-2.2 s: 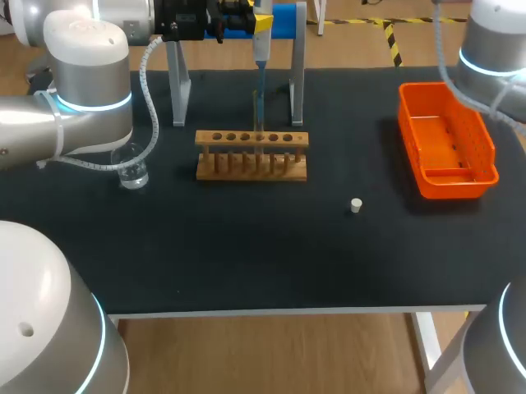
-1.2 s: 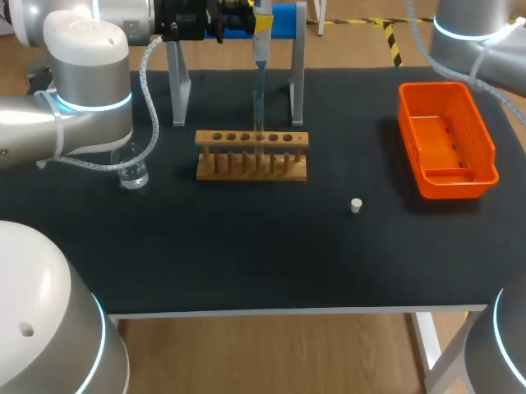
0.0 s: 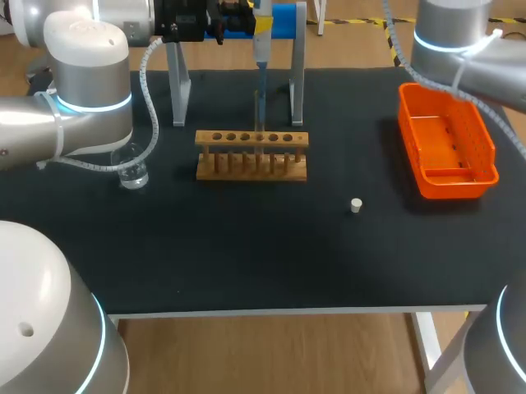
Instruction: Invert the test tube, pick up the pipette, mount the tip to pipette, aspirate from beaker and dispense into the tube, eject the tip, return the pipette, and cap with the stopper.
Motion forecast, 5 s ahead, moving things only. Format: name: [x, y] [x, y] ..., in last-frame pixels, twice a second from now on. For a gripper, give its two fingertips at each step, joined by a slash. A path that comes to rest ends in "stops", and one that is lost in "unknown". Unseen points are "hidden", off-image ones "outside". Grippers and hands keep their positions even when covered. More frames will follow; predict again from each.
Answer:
robot's right gripper: outside outside outside outside outside outside outside [315, 35]/[314, 5] [310, 82]/[307, 50] [294, 104]/[290, 75] [280, 122]/[273, 95]

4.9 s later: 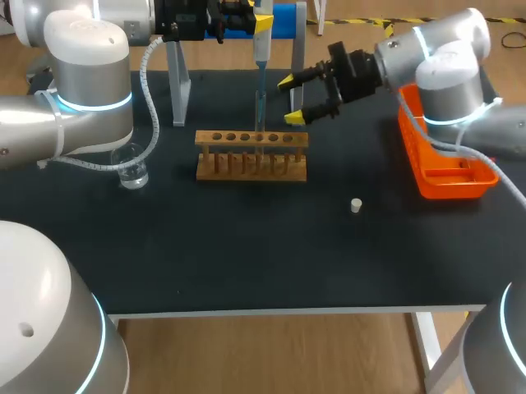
white and blue pipette: [262, 35] [262, 35] [262, 35] [262, 35] [262, 35] [262, 35] [262, 35] [263, 34] [264, 32] [265, 29] [266, 24]
robot's left gripper: [269, 10]/[272, 17] [269, 10]/[272, 17] [269, 10]/[272, 17] [269, 10]/[272, 17] [269, 10]/[272, 17] [269, 10]/[272, 17] [269, 10]/[272, 17] [269, 10]/[273, 17] [271, 7]/[275, 14] [271, 3]/[275, 10] outside/[278, 6]
robot's right gripper: [283, 119]/[277, 91] [269, 128]/[263, 101] [258, 132]/[254, 105] [252, 134]/[251, 107] [251, 138]/[251, 109] stops

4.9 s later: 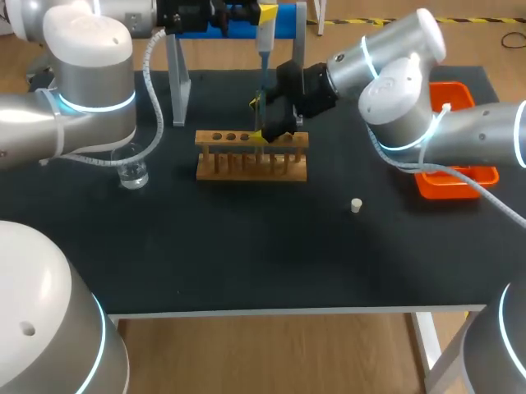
white and blue pipette: [265, 25] [268, 20] [266, 13] [261, 5] [235, 0] [192, 48] [197, 89] [229, 103] [245, 102] stops
robot's left gripper: outside/[277, 7] outside/[280, 1] outside outside outside [199, 20]/[205, 29] [203, 59]/[207, 69] [242, 75]/[245, 85] [253, 73]/[256, 83] stops
robot's right gripper: [249, 139]/[249, 110] [249, 139]/[249, 110] [249, 139]/[249, 110] [249, 139]/[249, 110] [249, 139]/[249, 110] [249, 139]/[249, 110] [249, 139]/[249, 110] [249, 139]/[249, 110] [249, 139]/[249, 110] [265, 140]/[265, 111] [291, 138]/[289, 105]

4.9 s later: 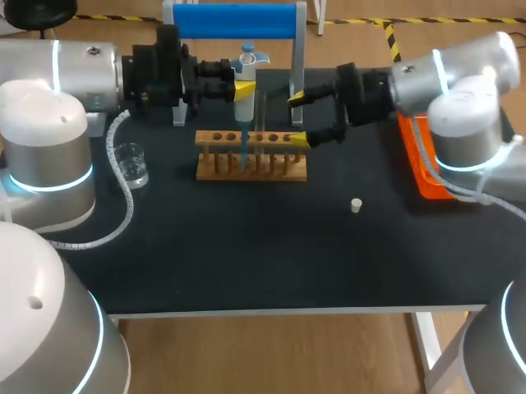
white and blue pipette: [245, 102] [245, 102] [245, 102] [245, 102] [245, 102] [245, 102] [245, 102] [245, 102] [246, 100] [294, 87] [354, 71]
robot's left gripper: [252, 73]/[255, 83] [252, 73]/[255, 83] [252, 73]/[255, 83] [252, 73]/[255, 83] [252, 73]/[255, 83] [252, 73]/[255, 83] [252, 73]/[255, 83] [252, 73]/[255, 83] [252, 69]/[256, 86] [249, 61]/[259, 96] [249, 61]/[259, 96]
robot's right gripper: [287, 139]/[286, 107] [305, 143]/[301, 106] [292, 136]/[288, 104] [265, 126]/[261, 94] [254, 122]/[250, 90] [242, 120]/[239, 88] [235, 117]/[232, 86] [232, 109]/[230, 91] [232, 105]/[231, 96] [264, 102]/[262, 93] [336, 81]/[333, 72]

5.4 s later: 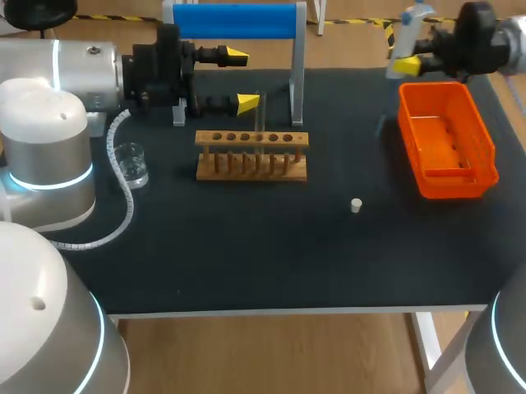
white and blue pipette: [401, 59] [450, 53] [471, 56] [477, 62] [484, 53] stops
robot's left gripper: [249, 61]/[259, 96] [249, 61]/[259, 96] [249, 61]/[259, 96] [249, 61]/[259, 96] [249, 61]/[259, 96] [249, 61]/[259, 96] [249, 61]/[259, 96] [249, 61]/[259, 96] [253, 59]/[262, 95] [319, 30]/[331, 62] [391, 13]/[405, 44]
robot's right gripper: [389, 64]/[385, 56] [442, 59]/[436, 51] [467, 62]/[461, 55] [470, 68]/[464, 61] [478, 60]/[473, 53] [481, 55]/[475, 47] [483, 59]/[478, 50] stops

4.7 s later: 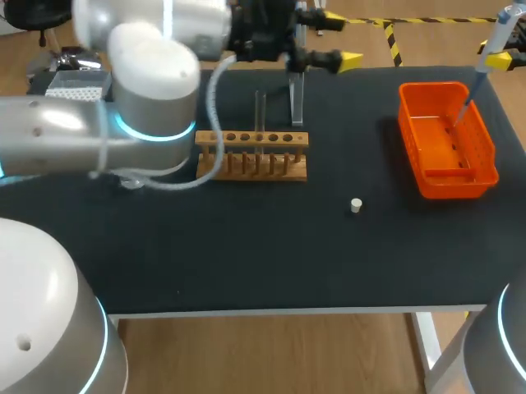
robot's left gripper: [348, 24]/[361, 56] [416, 10]/[430, 40] [445, 18]/[452, 33] [448, 26]/[448, 26] [474, 19]/[474, 19] [492, 9]/[492, 9] outside outside [511, 2]/[511, 2] [511, 7]/[511, 7] [510, 11]/[510, 11]

